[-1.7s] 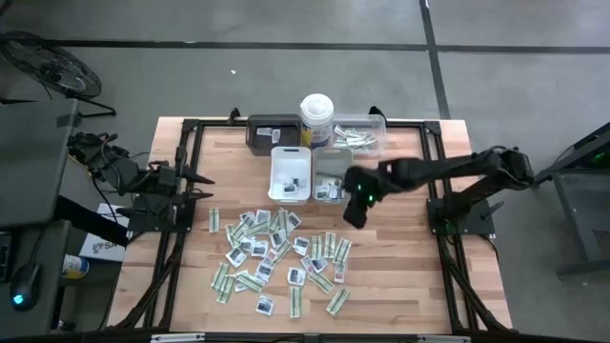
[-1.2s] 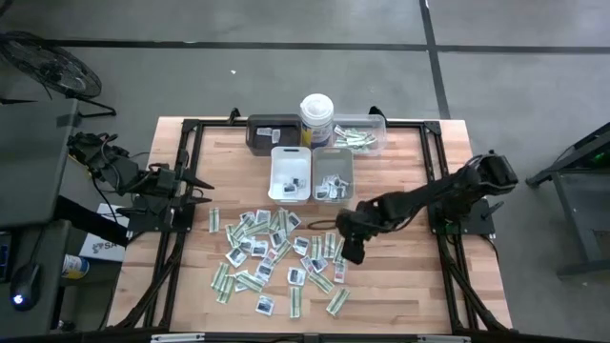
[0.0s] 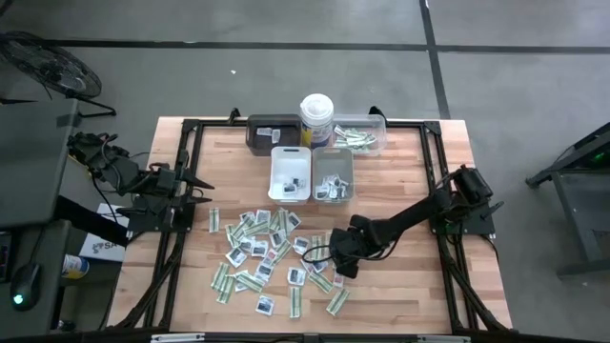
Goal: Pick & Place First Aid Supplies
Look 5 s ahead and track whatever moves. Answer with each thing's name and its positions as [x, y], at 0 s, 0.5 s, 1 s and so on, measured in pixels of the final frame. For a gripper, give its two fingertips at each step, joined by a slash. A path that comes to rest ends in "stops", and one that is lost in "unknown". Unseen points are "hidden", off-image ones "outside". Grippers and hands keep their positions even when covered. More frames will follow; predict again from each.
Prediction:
green wrapped bandage: hidden hidden hidden [340, 224] [350, 179] [361, 144] [361, 130] [353, 131] [352, 133] [353, 137] [355, 140]
robot's left gripper: [216, 189]/[213, 200] [216, 189]/[213, 200] [215, 191]/[213, 202] [215, 191]/[213, 202] [217, 190]/[215, 201] [221, 182]/[220, 193] [218, 166]/[221, 176] [227, 175]/[229, 185] [242, 179]/[244, 187] [246, 177]/[247, 186] [246, 175]/[247, 183]
robot's right gripper: [346, 256]/[349, 246] [348, 253]/[349, 250] [347, 256]/[348, 255] [345, 238]/[345, 238] [357, 179]/[357, 179] [367, 145]/[367, 145] [367, 127]/[367, 127] [358, 125]/[358, 125] [359, 122]/[359, 122] [361, 125]/[361, 125] [360, 135]/[362, 134]

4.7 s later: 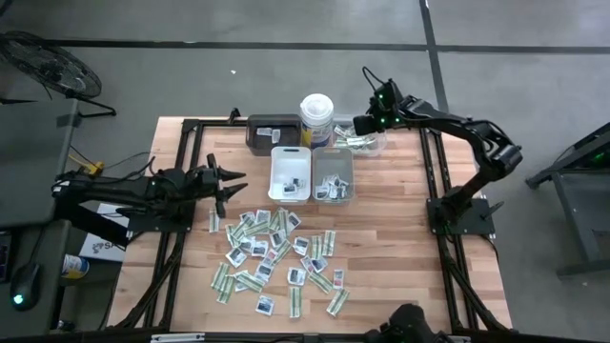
robot's left gripper: [246, 175]/[247, 183] [246, 175]/[247, 184] [247, 179]/[248, 188] [247, 182]/[248, 191] [248, 186]/[248, 195] [248, 190]/[248, 198] [248, 191]/[248, 200] stops
robot's right gripper: [362, 128]/[362, 128] [361, 135]/[365, 134] [362, 129]/[369, 129] [350, 169]/[355, 164] [350, 223]/[354, 216] [353, 273]/[356, 264] [346, 299]/[348, 289] stops

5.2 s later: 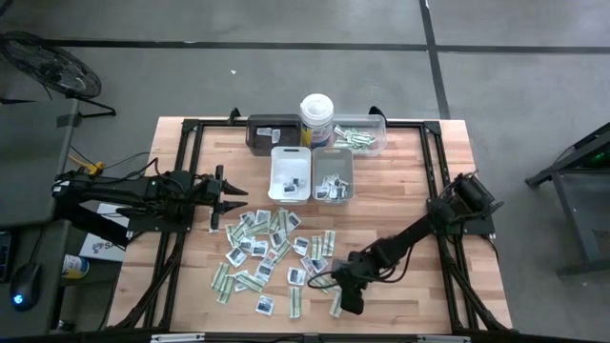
green wrapped bandage: [337, 303] [336, 304] [335, 306] [334, 309] [333, 313] hidden hidden hidden hidden hidden [360, 134]
robot's right gripper: [343, 299]/[344, 289] [343, 302]/[345, 293] [344, 300]/[346, 295] [346, 300]/[346, 299] [341, 304]/[341, 304] [333, 298]/[333, 298] [321, 252]/[322, 252] [350, 169]/[350, 169] [376, 131]/[376, 131] [367, 125]/[367, 125] [368, 130]/[368, 130]

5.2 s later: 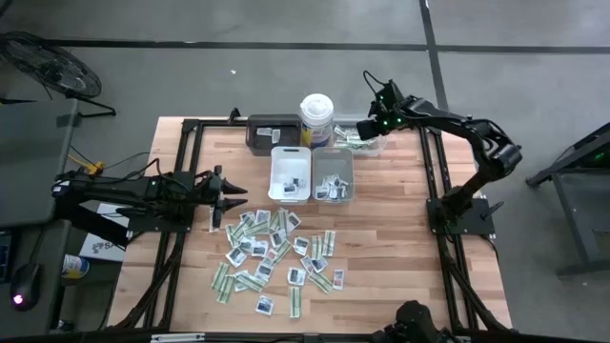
robot's right gripper: [366, 133]/[368, 132] [358, 134]/[363, 132] [351, 182]/[352, 177] [345, 227]/[351, 223] [342, 264]/[350, 262] [338, 275]/[345, 272] [334, 278]/[335, 269] [340, 281]/[340, 272] [343, 278]/[344, 269] [346, 272]/[346, 272] [345, 283]/[346, 273]

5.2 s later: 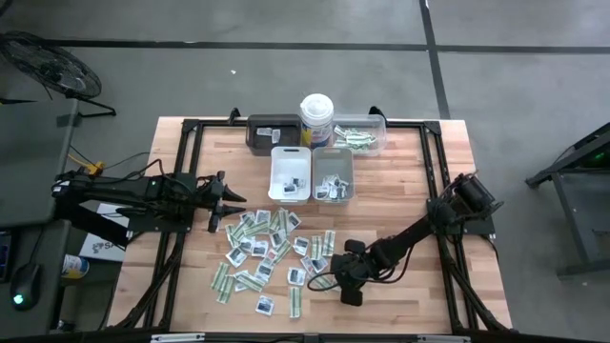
small white ointment packet: hidden [338, 278] [338, 278] [338, 273] hidden [319, 199] [310, 188] [297, 172] [292, 167] stops
robot's left gripper: [246, 202]/[245, 210] [246, 202]/[245, 210] [245, 202]/[244, 210] [245, 202]/[245, 210] [245, 202]/[245, 210] [245, 202]/[245, 210] [247, 196]/[247, 204] [255, 177]/[256, 185] [271, 165]/[276, 180] [282, 160]/[289, 176] [284, 163]/[289, 175]
robot's right gripper: [344, 282]/[345, 271] [346, 275]/[346, 268] [344, 272]/[344, 272] [344, 266]/[344, 266] [335, 245]/[335, 245] [331, 207]/[331, 207] [313, 191]/[313, 191] [304, 168]/[304, 168] [301, 165]/[301, 165] stops

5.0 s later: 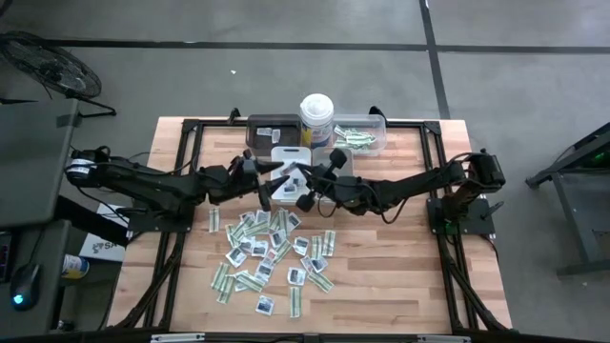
small white ointment packet: [289, 170] [289, 170] [290, 171] [288, 161] [278, 144] [275, 135] [280, 132] [288, 137] stops
robot's left gripper: [284, 163]/[289, 175] [286, 168]/[287, 171] [287, 170]/[287, 170] [285, 164]/[285, 164] [276, 149]/[276, 149] [273, 136]/[273, 136] [276, 128]/[276, 128] [273, 128]/[276, 130] [268, 120]/[270, 125] [253, 131]/[254, 138] [231, 151]/[232, 160]
robot's right gripper: [297, 165]/[297, 165] [296, 166]/[296, 166] [295, 172]/[295, 172] [306, 166]/[312, 158] [330, 159]/[337, 150] [334, 161]/[341, 152] [333, 161]/[340, 153] [334, 161]/[341, 153] [334, 167]/[340, 158] [331, 181]/[335, 172] [316, 198]/[321, 189]

